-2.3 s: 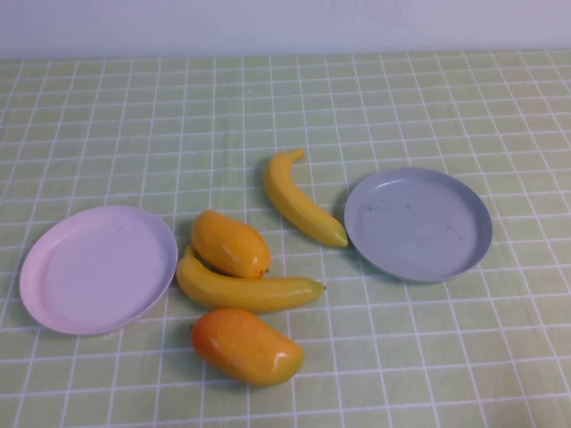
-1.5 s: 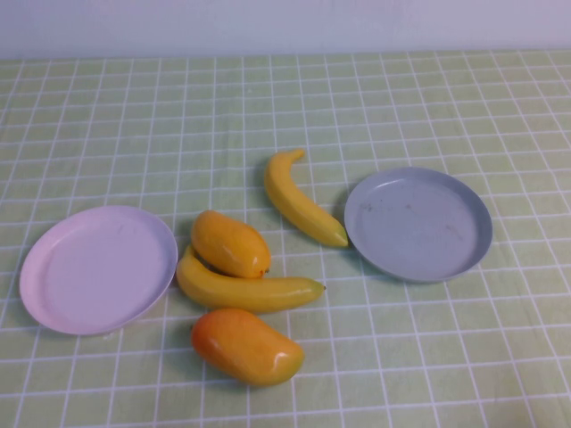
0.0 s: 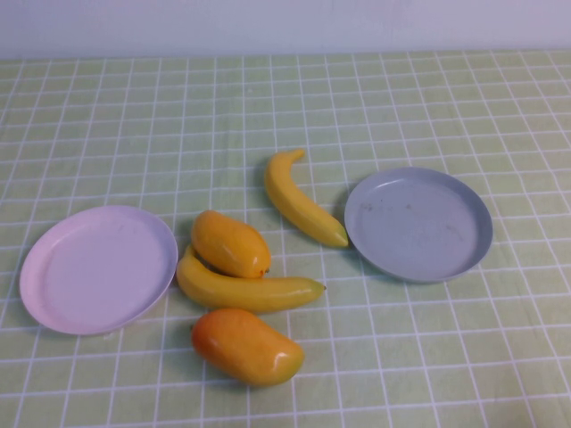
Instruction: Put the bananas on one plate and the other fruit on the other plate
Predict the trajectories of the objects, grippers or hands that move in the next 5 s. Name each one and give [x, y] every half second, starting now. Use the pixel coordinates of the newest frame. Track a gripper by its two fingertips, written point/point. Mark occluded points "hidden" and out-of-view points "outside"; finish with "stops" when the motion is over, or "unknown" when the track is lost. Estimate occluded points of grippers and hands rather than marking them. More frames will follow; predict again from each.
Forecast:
red-orange mango: [246, 347] [246, 347] [246, 347] [246, 347] [245, 347] [244, 346] [234, 338] [158, 276] [99, 244] [93, 251] [100, 259]
robot's left gripper: outside [30, 328]/[30, 328] [115, 307]/[115, 307] [235, 354]/[234, 369] [269, 312]/[253, 380] [271, 325]/[253, 388] [263, 335]/[247, 385] [160, 239]/[194, 278] [67, 223]/[113, 237] [83, 238]/[127, 251] [58, 206]/[115, 223]

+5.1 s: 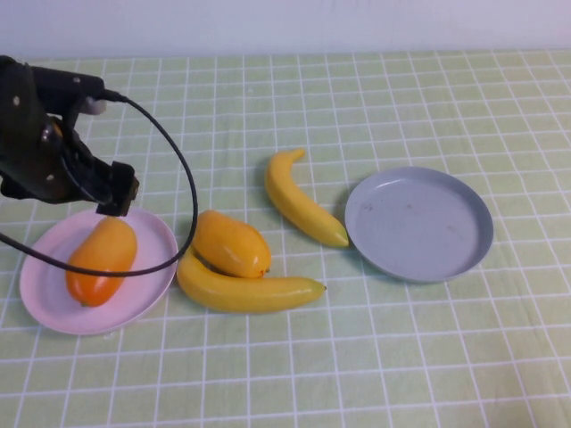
yellow-orange mango: [230, 244] [230, 244] [230, 244] [230, 244] [232, 245] [234, 243] [225, 163] [180, 204] [133, 241] [143, 263] [139, 270]
robot's left gripper: [63, 197]/[122, 209] [164, 208]/[215, 196] [231, 186]/[279, 200] [231, 188]/[226, 237] [239, 216]/[225, 260] [238, 226]/[224, 265] [217, 149]/[233, 191] [164, 196]/[205, 223] [117, 234]/[161, 255] [125, 259]/[168, 275] [122, 257]/[164, 274]

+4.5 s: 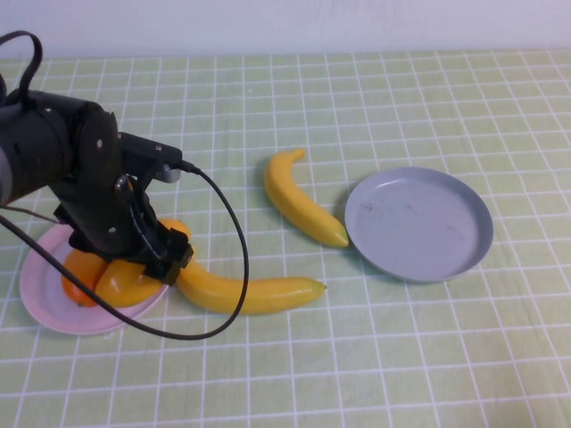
red-orange mango: [95, 262] [92, 259] [88, 256] stops
yellow-orange mango: [143, 263] [139, 270] [136, 276] [133, 280] stops
robot's left gripper: [125, 259]/[168, 275] [122, 257]/[164, 274] [105, 257]/[153, 274] [101, 254]/[152, 271] [98, 218]/[99, 219] [31, 318]/[31, 319] outside outside outside outside outside

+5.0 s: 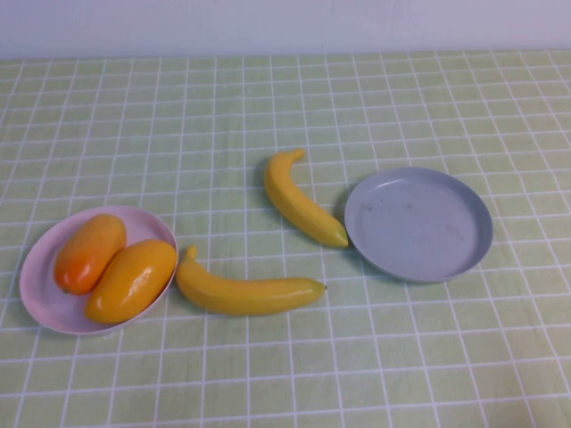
longer yellow banana: [244, 292] [244, 292] [244, 292] [244, 292] [244, 292] [244, 292] [244, 292] [245, 292] [267, 271] [383, 157] [437, 212]
robot's right gripper: outside outside outside outside [433, 214]/[433, 214] [273, 267]/[276, 258] [237, 313]/[241, 272] [249, 321]/[251, 283] [264, 308]/[269, 283] [363, 171]/[384, 156] [416, 222]/[439, 216]

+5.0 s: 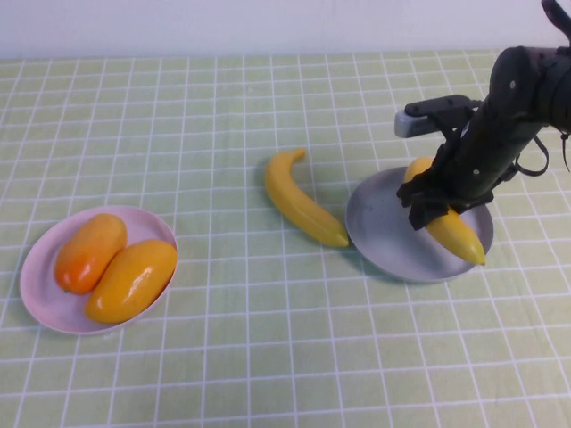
shorter yellow banana: [299, 202] [299, 202] [299, 202] [299, 202] [300, 202] [299, 194] [342, 126] [370, 141] [410, 159] [401, 195] [383, 218]
robot's right gripper: [416, 222]/[439, 216] [418, 233]/[444, 229] [386, 163]/[421, 159] [266, 188]/[292, 164] [280, 220]/[307, 202] [283, 211]/[301, 200] [323, 140]/[345, 130] [348, 151]/[372, 145] [392, 148]/[419, 141] [378, 195]/[404, 196] [367, 218]/[392, 220]

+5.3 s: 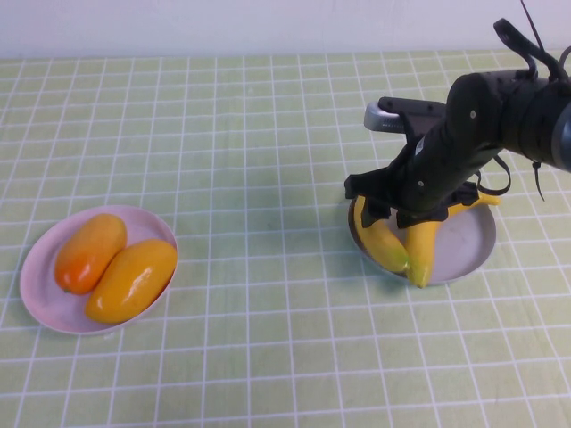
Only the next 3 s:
robot's right gripper: [366, 220]/[396, 222] [379, 183]/[394, 182] [425, 168]/[425, 168] outside outside outside outside

